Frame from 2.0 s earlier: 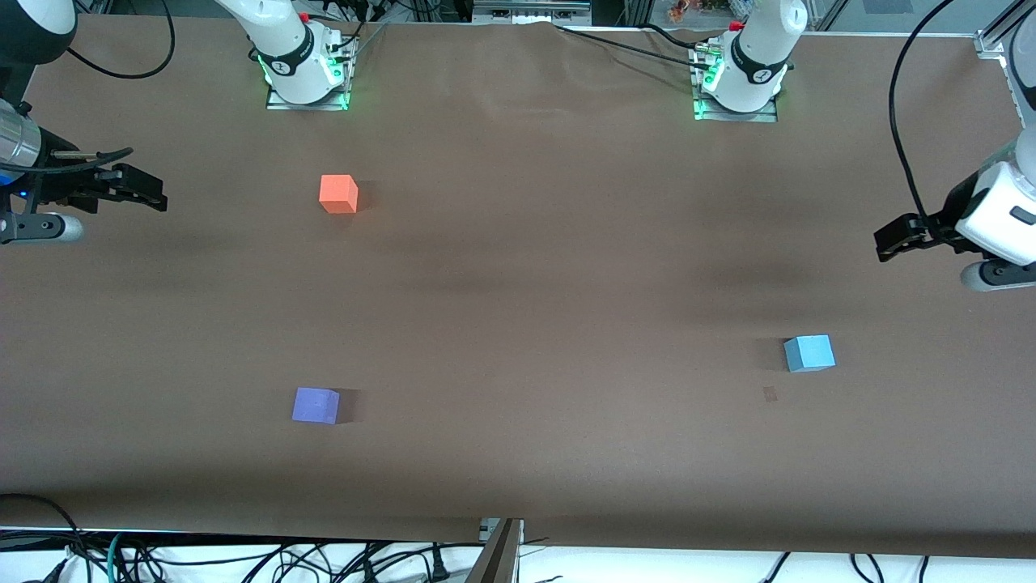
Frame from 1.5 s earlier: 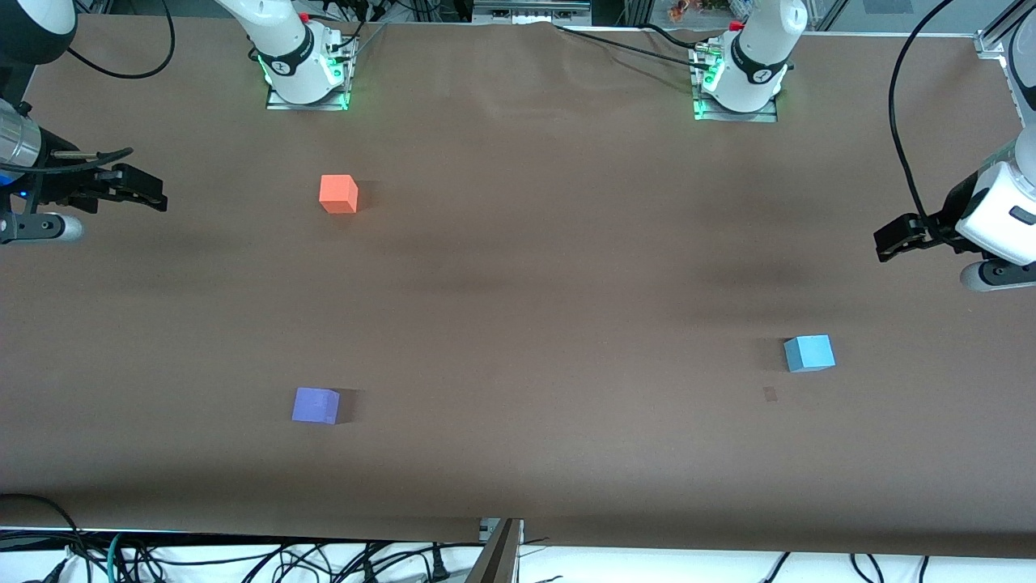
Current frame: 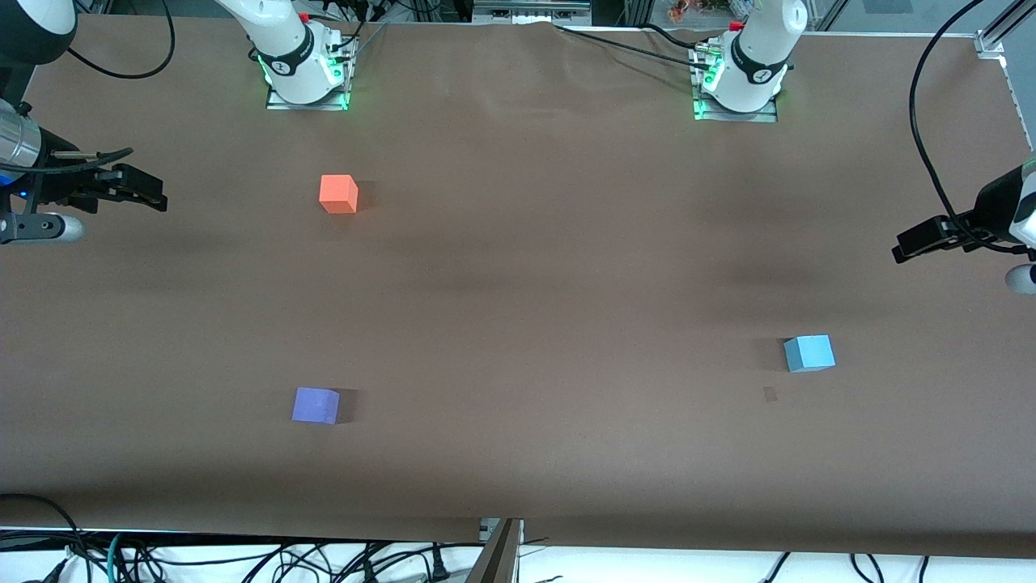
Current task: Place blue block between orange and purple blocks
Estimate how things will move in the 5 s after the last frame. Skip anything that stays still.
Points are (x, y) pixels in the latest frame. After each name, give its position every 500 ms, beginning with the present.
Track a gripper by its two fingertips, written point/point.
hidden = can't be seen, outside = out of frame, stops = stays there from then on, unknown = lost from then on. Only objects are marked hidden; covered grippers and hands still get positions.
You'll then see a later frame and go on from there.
light blue block: (809, 353) (809, 353) (809, 353) (809, 353) (809, 353) (809, 353) (807, 353) (802, 354) (784, 352) (694, 339) (557, 320)
robot's left gripper: (897, 256)/(960, 245) (930, 300)/(989, 286) (892, 320)/(957, 310) (839, 361)/(891, 353) (821, 379)/(865, 370) (800, 379)/(841, 368) (783, 360)/(822, 352) (783, 356)/(817, 352) (779, 352)/(807, 350) (671, 335)/(703, 334) (531, 324)/(561, 318)

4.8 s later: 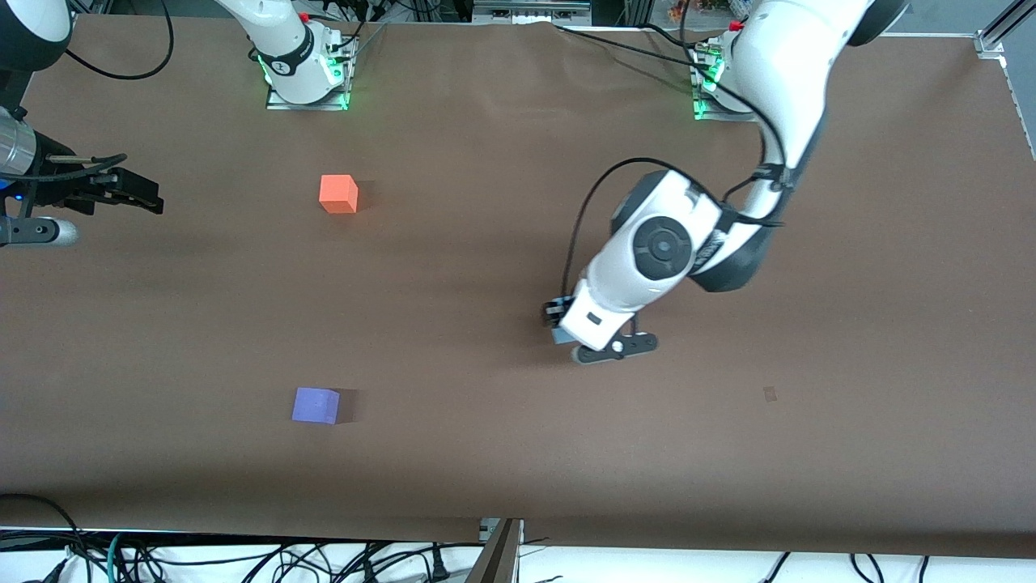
light blue block: (568, 322) (531, 315) (503, 309) stops
robot's left gripper: (557, 321)/(588, 316) (489, 319)/(517, 312) (488, 315)/(515, 309) (488, 315)/(516, 309) (484, 314)/(524, 305) (487, 311)/(532, 299) (594, 316)/(641, 292) (757, 249)/(813, 225) (873, 205)/(934, 183) (893, 238)/(946, 217) (893, 242)/(946, 221)
robot's right gripper: (96, 209)/(158, 208) (103, 221)/(164, 221) (121, 234)/(180, 232) (178, 241)/(234, 240) (224, 261)/(279, 258) (290, 286)/(344, 284) (363, 311)/(414, 310) (412, 319)/(460, 317) (472, 330)/(515, 323) (477, 329)/(520, 320) (484, 324)/(526, 313)

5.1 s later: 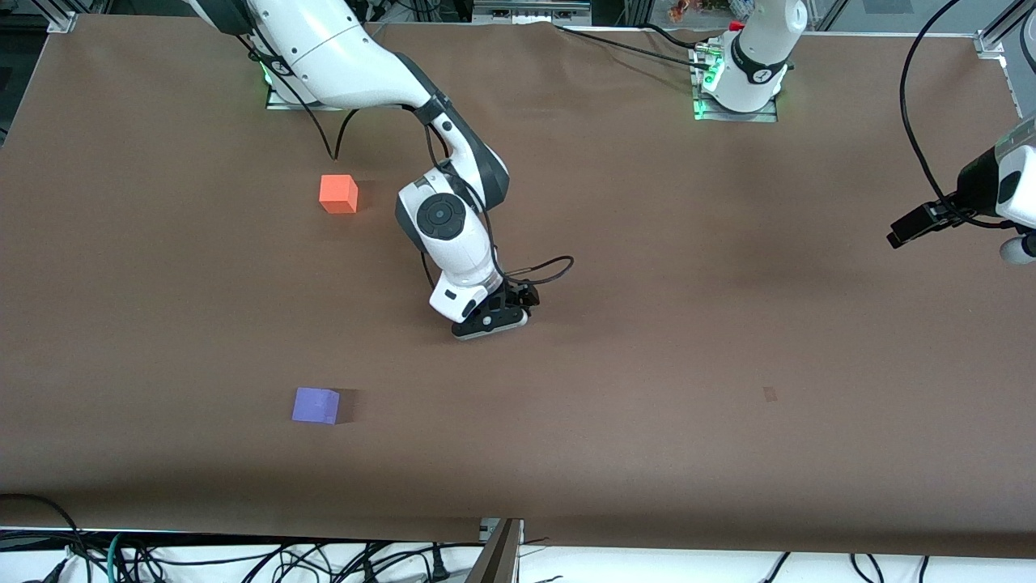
light blue block: (503, 309) (503, 309) (489, 313) (438, 322) (390, 317) (343, 311) (319, 308) stops
robot's right gripper: (484, 324)/(526, 313) (482, 325)/(523, 314) (487, 325)/(511, 319) (403, 341)/(430, 339) (303, 331)/(329, 328) (301, 306)/(326, 304) (295, 306)/(328, 305) (244, 305)/(296, 300) (190, 274)/(248, 272) (90, 233)/(154, 233) (79, 195)/(146, 194)

